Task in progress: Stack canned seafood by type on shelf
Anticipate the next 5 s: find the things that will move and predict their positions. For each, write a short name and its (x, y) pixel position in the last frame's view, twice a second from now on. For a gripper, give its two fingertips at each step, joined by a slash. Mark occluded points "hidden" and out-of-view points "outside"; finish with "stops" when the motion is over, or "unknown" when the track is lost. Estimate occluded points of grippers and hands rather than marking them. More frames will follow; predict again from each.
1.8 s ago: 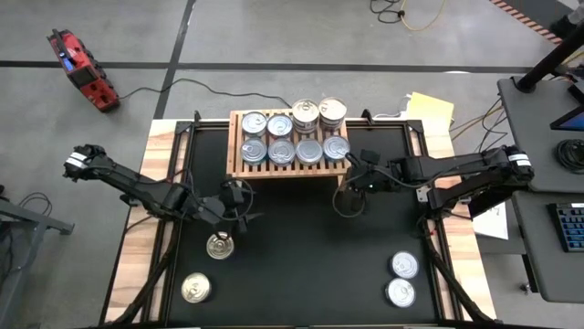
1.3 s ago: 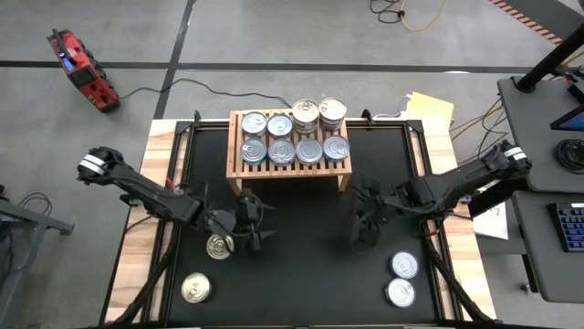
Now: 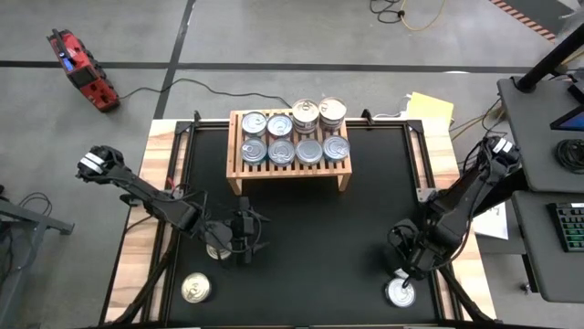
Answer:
blue can with silver lid: (403, 265) (394, 257) (386, 249) (377, 241) (372, 242) (367, 242) (355, 244) (344, 247) (335, 249) stops
left gripper: (271, 220)/(270, 243) (272, 219)/(271, 243) (272, 218)/(273, 242) (273, 218)/(274, 242) (282, 223)/(282, 249) (292, 228)/(290, 255) (298, 231)/(297, 256) (303, 234)/(304, 257) (308, 237)/(310, 257) (308, 237)/(313, 255) (308, 238)/(314, 254)
right gripper: (390, 249)/(404, 271) (386, 242)/(391, 264) (382, 236)/(377, 257) (378, 229)/(363, 250) (376, 230)/(361, 251) (374, 231)/(360, 252) (362, 234)/(350, 254) (351, 237)/(341, 256) (343, 240)/(336, 257) (349, 243)/(344, 256) (349, 245)/(345, 254)

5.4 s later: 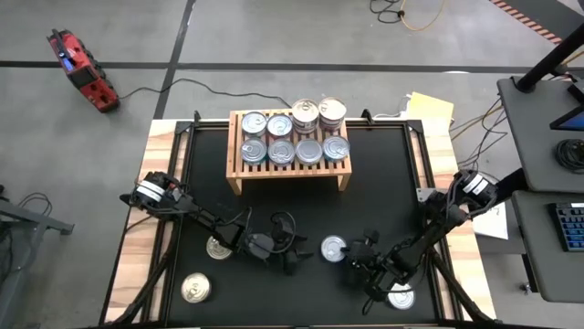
blue can with silver lid: (334, 249) (334, 249) (335, 249) (335, 249) (336, 249) (337, 249) (338, 250) (337, 250) (335, 251) (323, 251) (310, 249)
left gripper: (308, 238)/(314, 254) (307, 238)/(314, 253) (307, 239)/(314, 255) (311, 240)/(318, 255) (317, 241)/(324, 255) (324, 241)/(328, 257) (329, 241)/(331, 258) (329, 242)/(333, 257) (329, 242)/(334, 257) (315, 246)/(321, 256) (302, 245)/(306, 251)
right gripper: (345, 246)/(341, 251) (345, 246)/(340, 251) (346, 248)/(342, 253) (348, 249)/(344, 254) (350, 250)/(346, 255) (351, 251)/(348, 256) (352, 253)/(349, 258) (352, 255)/(349, 260) (352, 257)/(349, 262) (348, 266)/(344, 270) (337, 265)/(333, 270)

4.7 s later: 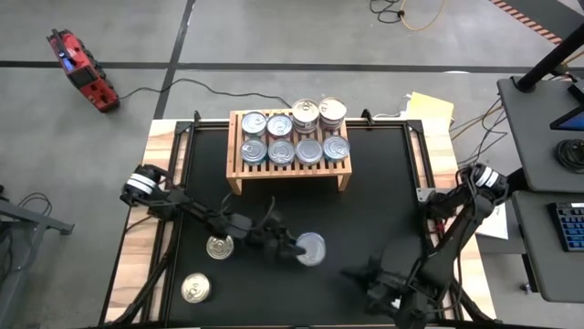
blue can with silver lid: (310, 249) (309, 249) (313, 251) (314, 246) (310, 235) (300, 213) (290, 171) (285, 152) (280, 148) stops
left gripper: (302, 245)/(307, 251) (302, 246)/(306, 251) (305, 248)/(308, 253) (300, 244)/(302, 258) (296, 241)/(299, 263) (286, 235)/(295, 260) (253, 207)/(266, 226) (240, 192)/(252, 209) stops
right gripper: (344, 269)/(340, 273) (332, 262)/(328, 268) (324, 249)/(320, 252) (324, 246)/(320, 245) (321, 239)/(316, 234) (312, 219)/(306, 210) (300, 179)/(296, 168) (294, 160)/(290, 149) (288, 155)/(285, 143) (283, 158)/(280, 148) (281, 160)/(277, 151)

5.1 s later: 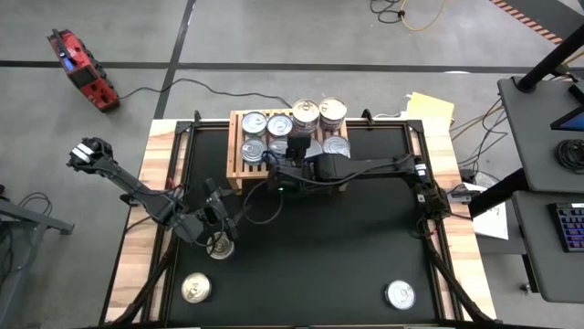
left gripper: (237, 190)/(249, 207) (239, 188)/(250, 205) (240, 187)/(252, 203) (241, 186)/(253, 203) (241, 186)/(253, 203) (241, 186)/(253, 203) (241, 186)/(253, 203) (241, 186)/(253, 203) (241, 186)/(253, 203) (243, 186)/(254, 203) (249, 196)/(255, 215)
right gripper: (280, 161)/(276, 152) (279, 160)/(276, 151) (279, 158)/(275, 148) (278, 158)/(275, 148) (278, 159)/(275, 150) (278, 160)/(275, 152) (277, 159)/(275, 150) (277, 157)/(275, 147) (277, 157)/(275, 147) (278, 158)/(279, 145) (277, 185)/(278, 170)

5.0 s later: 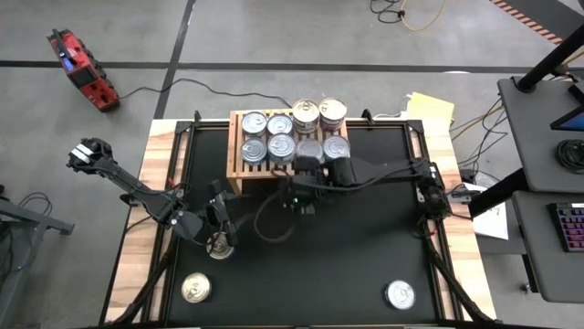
pink can with gold lid: (220, 246) (220, 246) (220, 246) (220, 246) (220, 246) (220, 246) hidden hidden hidden hidden (252, 254)
left gripper: (249, 196)/(255, 215) (258, 208)/(262, 227) (268, 228)/(266, 247) (246, 237)/(257, 251) (222, 236)/(245, 245) (210, 237)/(237, 244) (205, 235)/(233, 243) (205, 233)/(232, 240) (214, 235)/(241, 243) (229, 239)/(255, 250) (237, 243)/(261, 256)
right gripper: (277, 185)/(278, 170) (300, 211)/(299, 201) (314, 232)/(317, 220) (318, 238)/(325, 224) (319, 240)/(326, 226) stops

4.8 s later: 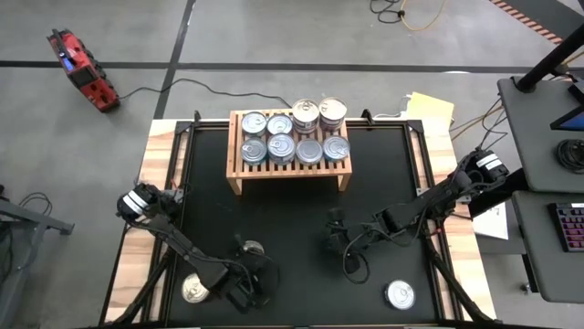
pink can with gold lid: (251, 254) (252, 255) (257, 255) (276, 252) (291, 250) stops
left gripper: (238, 242)/(264, 254) (235, 245)/(257, 258) (237, 247)/(255, 261) (256, 245)/(269, 262) (272, 245)/(281, 262) (275, 252)/(282, 260) stops
right gripper: (320, 242)/(326, 227) (320, 242)/(326, 226) (320, 242)/(327, 226) (320, 242)/(326, 225) (320, 242)/(326, 223) (321, 243)/(327, 218) (322, 241)/(328, 215) (314, 243)/(325, 215) (308, 245)/(322, 215) (306, 249)/(320, 216) (302, 252)/(314, 222)

